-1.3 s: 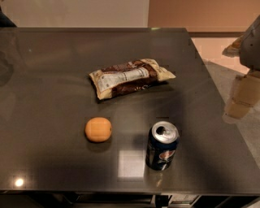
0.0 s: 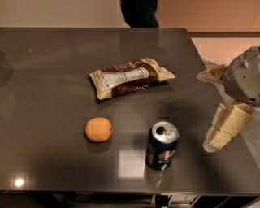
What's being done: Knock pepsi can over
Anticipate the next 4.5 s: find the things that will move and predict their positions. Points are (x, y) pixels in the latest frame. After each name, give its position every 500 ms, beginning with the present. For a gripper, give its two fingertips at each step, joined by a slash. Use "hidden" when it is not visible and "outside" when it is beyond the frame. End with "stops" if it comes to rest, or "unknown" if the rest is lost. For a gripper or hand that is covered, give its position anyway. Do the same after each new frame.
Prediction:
blue pepsi can: (162, 146) (162, 146) (162, 146) (162, 146) (162, 146) (161, 143) (163, 133) (167, 120) (174, 116) (182, 115)
robot gripper: (198, 76)/(208, 149) (183, 88)/(195, 162) (173, 96)/(184, 170) (166, 103)/(175, 174) (158, 109)/(166, 178) (155, 117)/(157, 159) (157, 111)/(156, 143) (160, 100)/(159, 130) (166, 98)/(167, 126) (173, 99)/(176, 125)

